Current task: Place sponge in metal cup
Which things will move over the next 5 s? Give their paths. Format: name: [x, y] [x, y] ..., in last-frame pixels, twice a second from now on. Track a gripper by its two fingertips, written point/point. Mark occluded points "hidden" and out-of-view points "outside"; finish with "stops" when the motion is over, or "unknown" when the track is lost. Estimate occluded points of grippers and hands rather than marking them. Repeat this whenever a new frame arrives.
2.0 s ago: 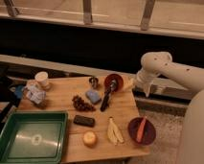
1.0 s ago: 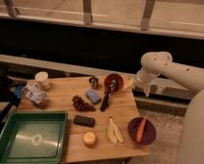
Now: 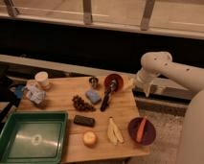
robot's right gripper: [127, 90]/[148, 95] [121, 88]/[141, 91] [105, 88]/[125, 86] [105, 89]/[125, 86] [99, 89]/[119, 85] [89, 87]/[107, 80] [86, 86]/[103, 79] [83, 87]/[100, 80] [83, 90]/[100, 83] [84, 92]/[100, 86] [84, 92]/[100, 86]

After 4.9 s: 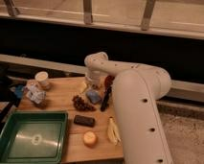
blue sponge: [93, 96] [93, 96] [93, 96] [95, 97] [94, 98] [93, 89] [93, 78] [93, 74] [94, 74] [93, 76] [92, 78]
robot's right gripper: [84, 92]/[99, 86] [85, 93]/[100, 88] [85, 95]/[100, 90] [89, 94]/[97, 92] [93, 93]/[93, 93] [92, 84]/[93, 83] [91, 69]/[92, 68] [92, 67]/[93, 67] [95, 65]/[96, 65] [94, 70]/[95, 70] [92, 72]/[92, 72]

